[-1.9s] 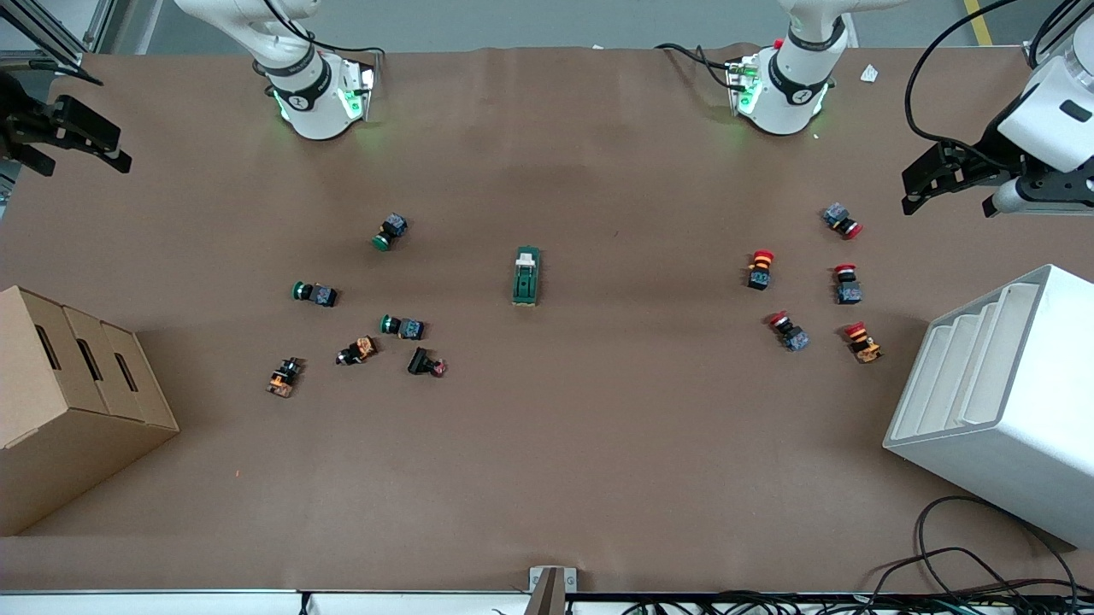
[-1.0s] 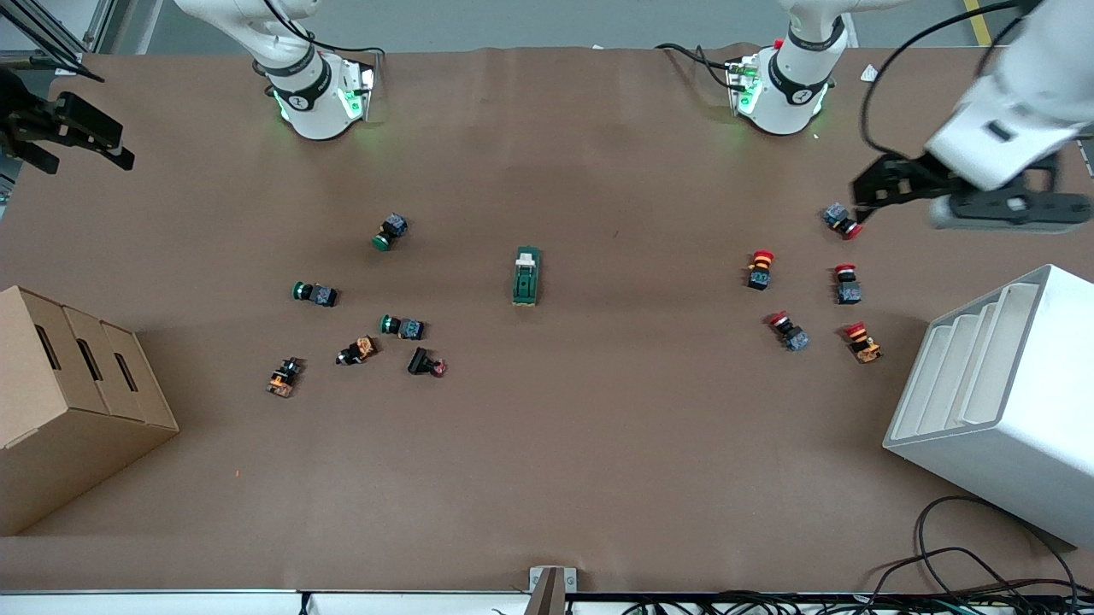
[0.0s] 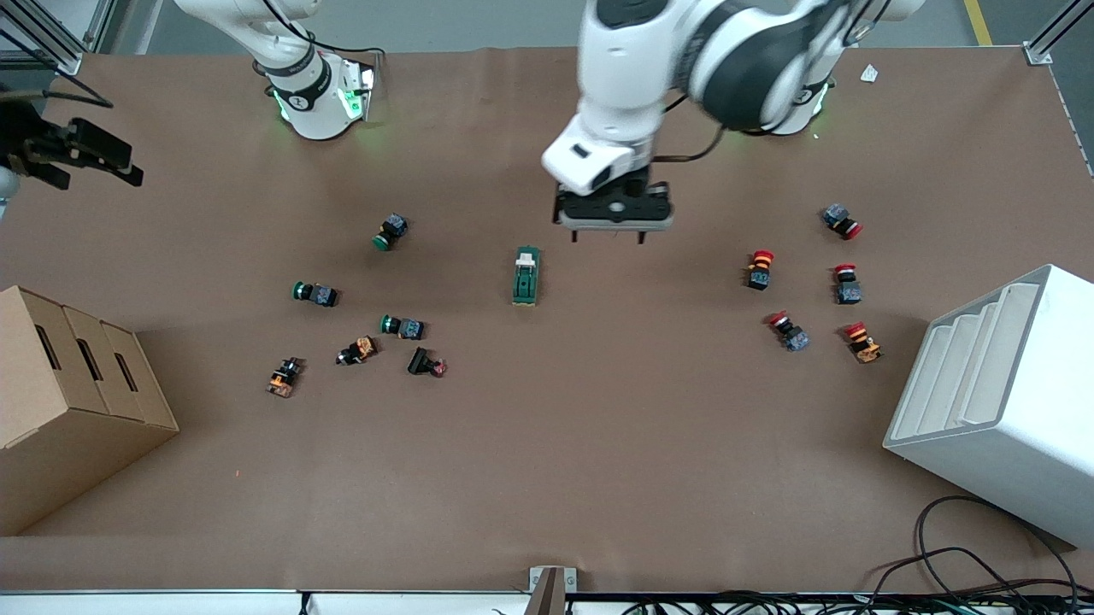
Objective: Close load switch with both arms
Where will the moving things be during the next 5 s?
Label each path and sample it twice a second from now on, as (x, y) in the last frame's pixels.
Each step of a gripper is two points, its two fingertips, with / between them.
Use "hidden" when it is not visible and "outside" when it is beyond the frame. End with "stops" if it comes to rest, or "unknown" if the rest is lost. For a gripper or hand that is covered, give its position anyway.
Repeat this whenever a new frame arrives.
robot's left gripper: (575, 239)/(635, 240) (510, 248)/(559, 238) (499, 253)/(543, 242) (500, 264)/(543, 257) (504, 261)/(545, 259) stops
robot's right gripper: (72, 184)/(140, 180) (108, 236)/(170, 234) (146, 272)/(204, 276) (246, 288)/(296, 303) (333, 310)/(378, 329) (423, 316)/(461, 336) (505, 279)/(543, 297) (509, 258)/(547, 275) (512, 255)/(548, 273) (523, 250)/(559, 268) (525, 253)/(561, 271)

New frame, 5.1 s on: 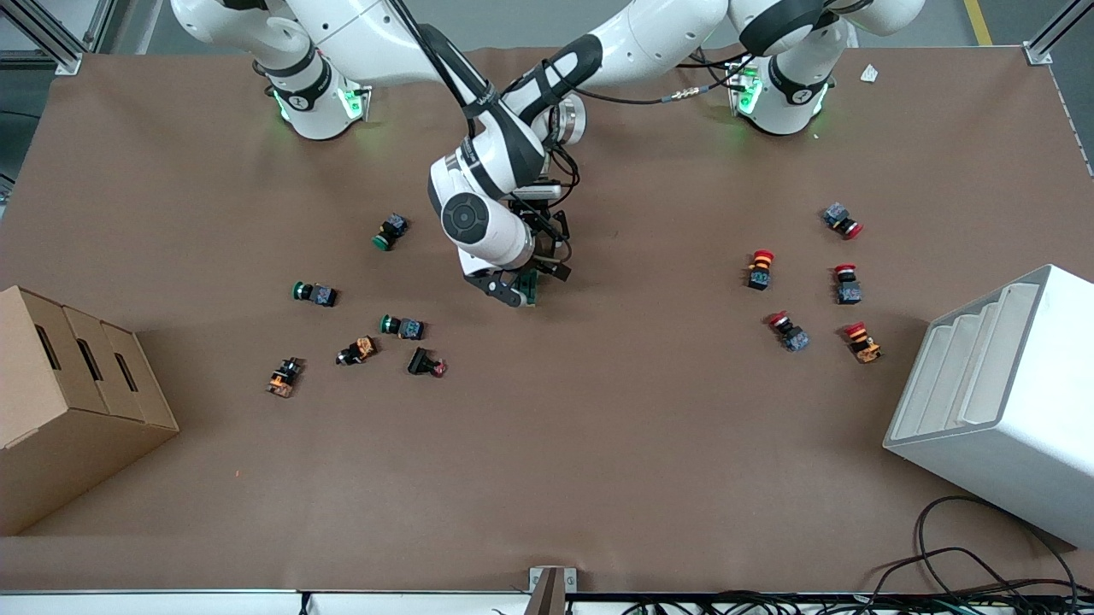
robot's left gripper: (510, 261)/(551, 261) (510, 261)/(551, 261) (510, 261)/(551, 261) (510, 261)/(551, 261) (510, 261)/(551, 261) (510, 262)/(551, 262) (504, 276)/(547, 271) (489, 285)/(539, 278) (510, 296)/(565, 289) (564, 285)/(625, 281) (654, 311)/(721, 308)
robot's right gripper: (525, 253)/(561, 272) (529, 277)/(565, 297) (532, 294)/(567, 314) (529, 296)/(566, 313) (505, 313)/(542, 329) (398, 343)/(442, 354) (262, 339)/(315, 341) (161, 297)/(222, 297) (54, 276)/(121, 279) (38, 267)/(105, 271) (62, 259)/(126, 259)

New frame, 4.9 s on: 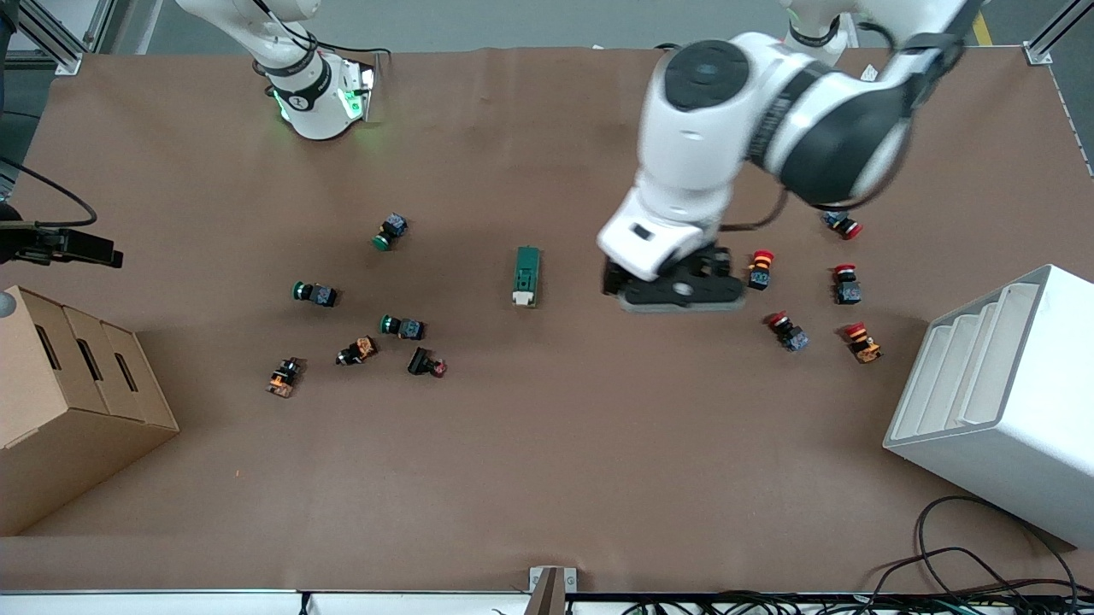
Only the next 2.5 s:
robot's left gripper: (631, 306)/(698, 304) (691, 292)/(759, 283) (849, 268)/(922, 265) (924, 221)/(999, 223) (927, 196)/(1002, 198) (916, 185)/(991, 188)
robot's right gripper: (53, 258)/(119, 260) (59, 251)/(123, 251) (41, 219)/(108, 218) (32, 184)/(100, 183) (36, 162)/(106, 159) (32, 164)/(103, 161)

